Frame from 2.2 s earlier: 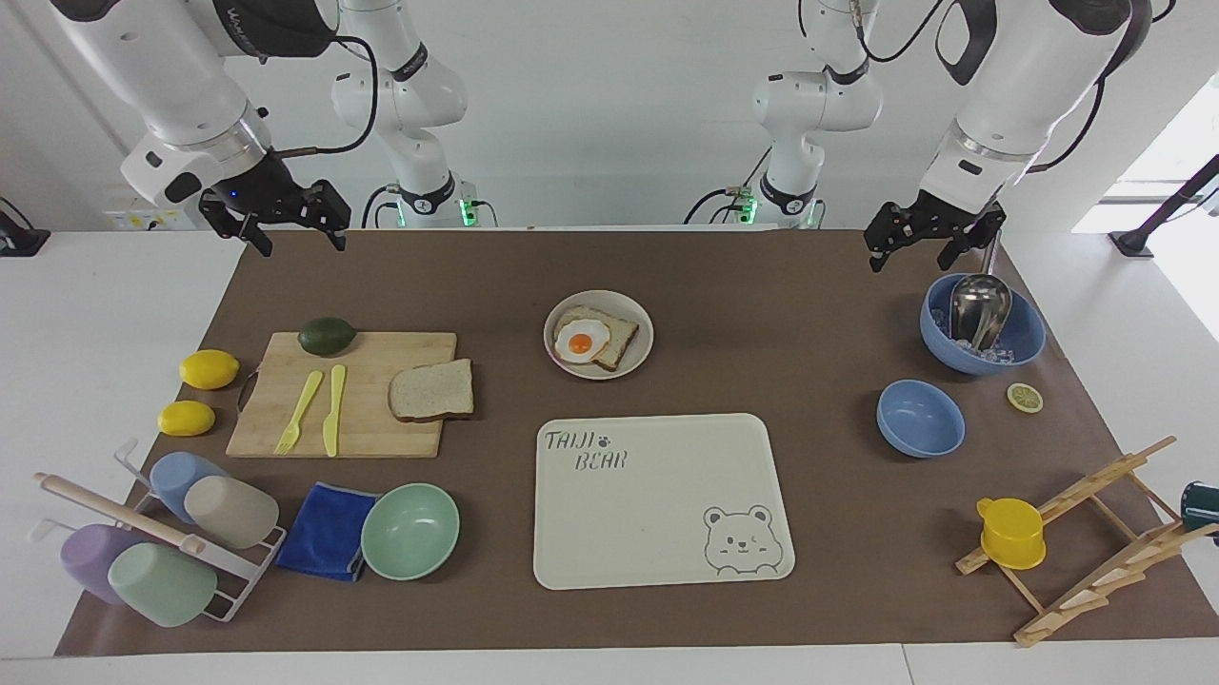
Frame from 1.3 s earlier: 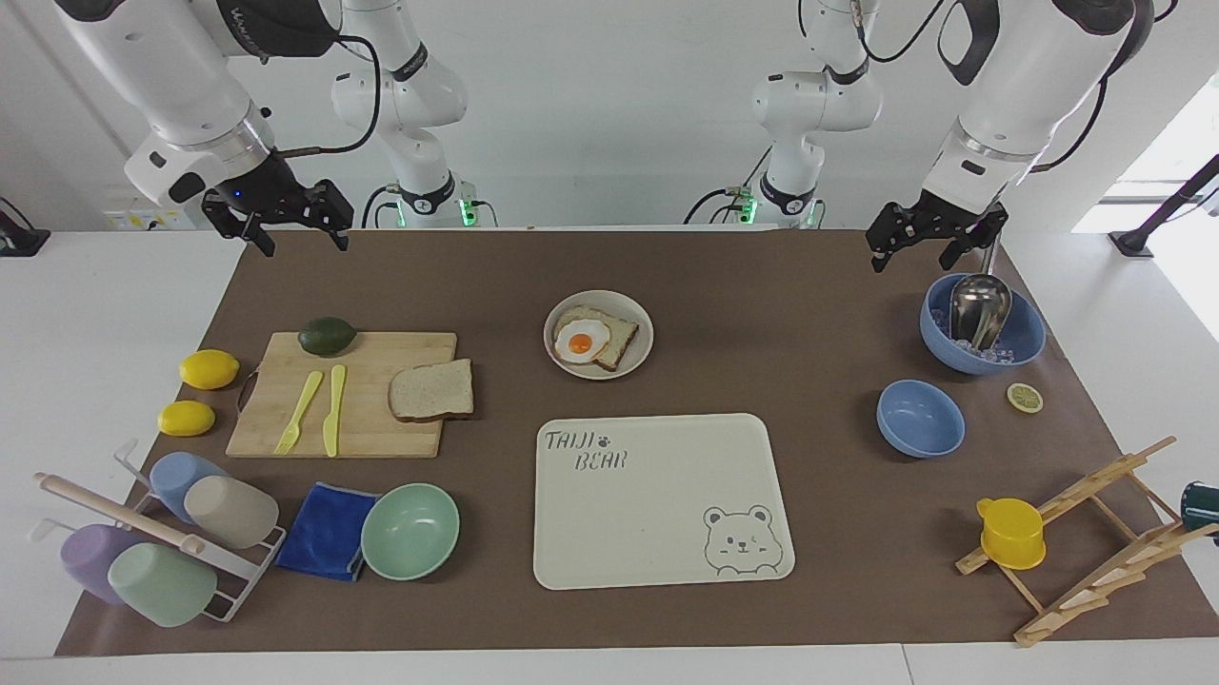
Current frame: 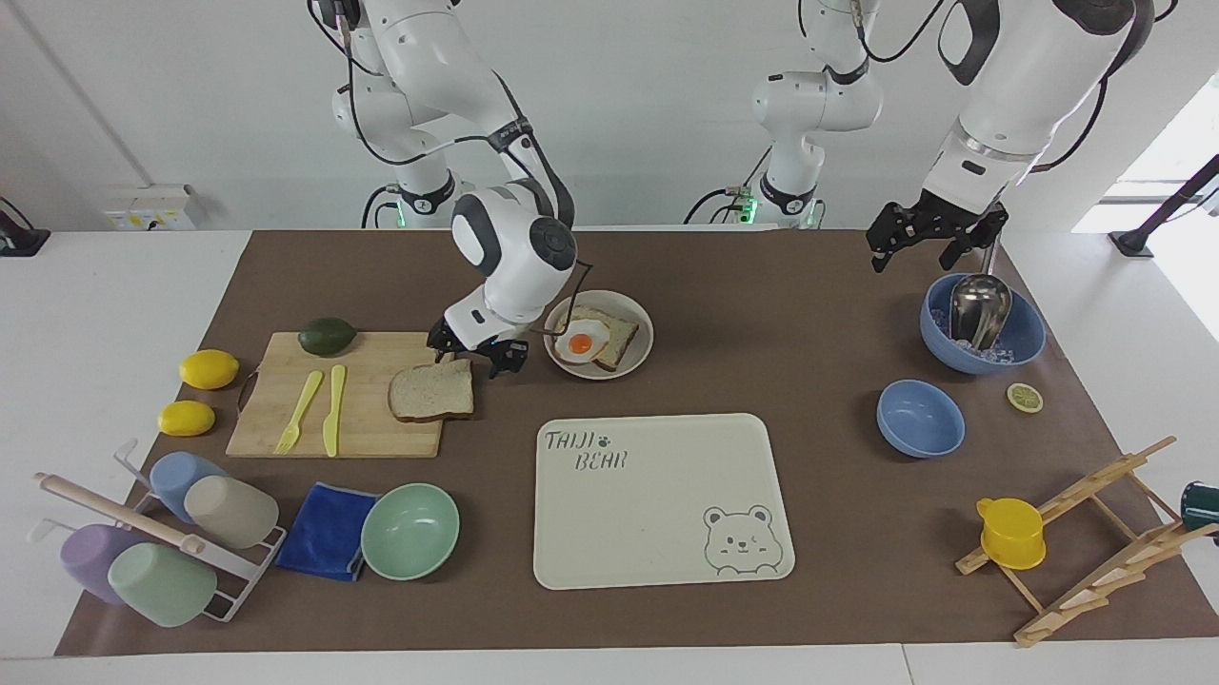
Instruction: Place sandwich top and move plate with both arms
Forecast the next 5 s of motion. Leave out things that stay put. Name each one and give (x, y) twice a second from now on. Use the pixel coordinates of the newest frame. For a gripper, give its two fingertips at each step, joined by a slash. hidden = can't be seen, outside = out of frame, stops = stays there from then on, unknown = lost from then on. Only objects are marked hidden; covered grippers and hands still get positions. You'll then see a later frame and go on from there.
plain bread slice: (432, 390) (432, 390) (432, 390) (432, 391) (434, 389) (460, 376) (533, 355) (573, 340) (581, 337) (587, 338) (590, 339)
robot's right gripper: (438, 358)/(488, 372) (443, 370)/(491, 384) (437, 369)/(484, 382) (441, 371)/(473, 380) (451, 373)/(458, 375) (476, 354)/(482, 356) (564, 311)/(570, 312) (583, 318)/(588, 319) (605, 313)/(611, 314) (604, 316)/(634, 320) (558, 308)/(612, 316)

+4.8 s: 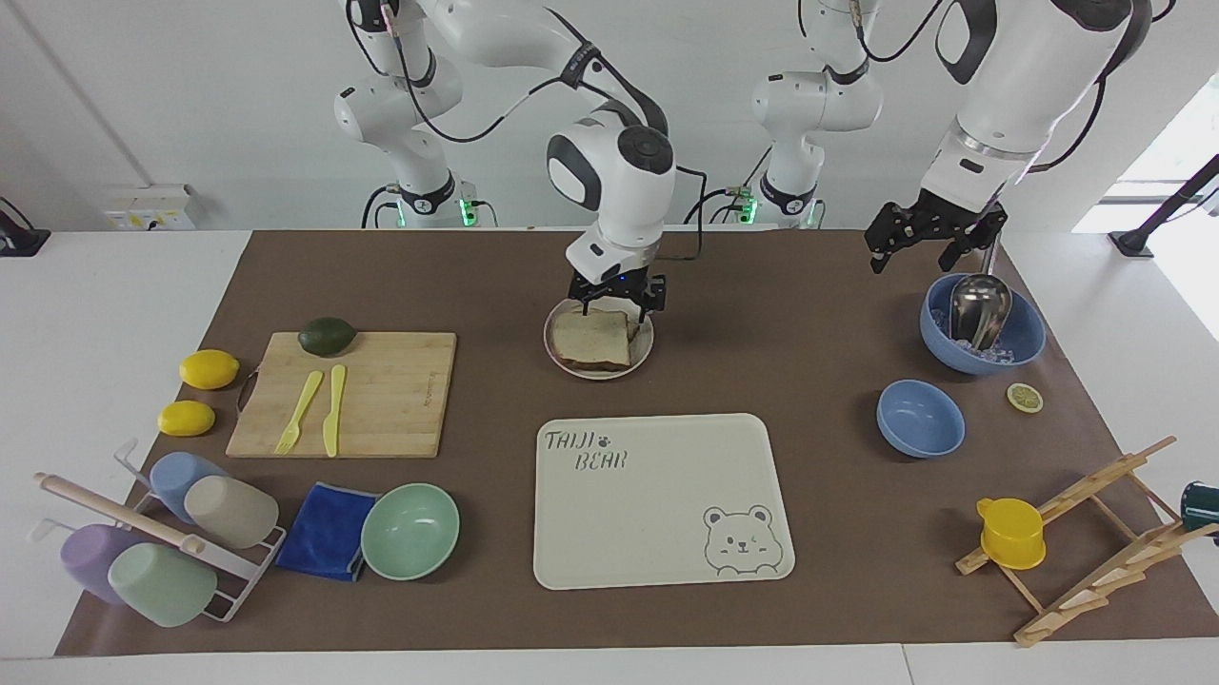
plain bread slice: (590, 339) (590, 339) (590, 339) (590, 339) (590, 339) (590, 339) (590, 339) (590, 339) (592, 343) (601, 347) (618, 371)
round white plate: (598, 335) (598, 335) (598, 335) (598, 335) (598, 335) (598, 335) (598, 335) (598, 335) (599, 338) (608, 341) (623, 364)
bread slice with fried egg: (596, 337) (596, 337) (596, 337) (596, 337) (596, 337) (596, 337) (596, 337) (596, 337) (597, 341) (606, 345) (621, 368)
robot's left gripper: (880, 268)/(944, 265) (833, 290)/(894, 285) (726, 320)/(780, 319) (661, 341)/(708, 344) (647, 334)/(687, 337) (644, 336)/(677, 338) (637, 339)/(664, 341) (645, 341)/(654, 341) (648, 341)/(650, 341) (663, 336)/(665, 336) (684, 351)/(686, 351)
robot's right gripper: (588, 313)/(639, 319) (471, 303)/(530, 313) (335, 282)/(398, 288) (293, 258)/(360, 259) (293, 257)/(361, 255) (269, 250)/(337, 249) stops

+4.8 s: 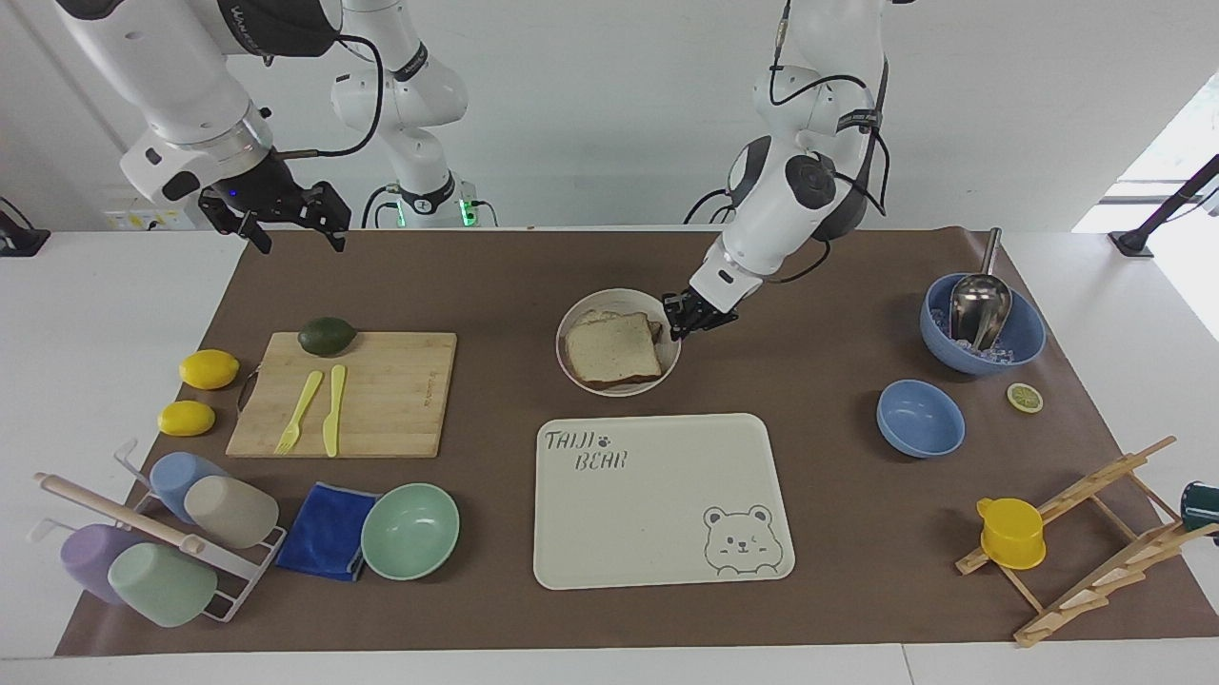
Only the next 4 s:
plain bread slice: (611, 348) (631, 414) (641, 469) (645, 489) stops
round white plate: (617, 342) (634, 404) (643, 458) (646, 479) stops
bread slice with fried egg: (615, 346) (631, 409) (639, 462) (642, 483) stops
robot's left gripper: (675, 340)/(677, 340) (696, 389)/(698, 389) (700, 452)/(701, 452) (705, 468)/(707, 468) (705, 472)/(714, 471) (746, 469)/(793, 462) (830, 394)/(888, 386) (889, 304)/(950, 297) (876, 239)/(938, 236)

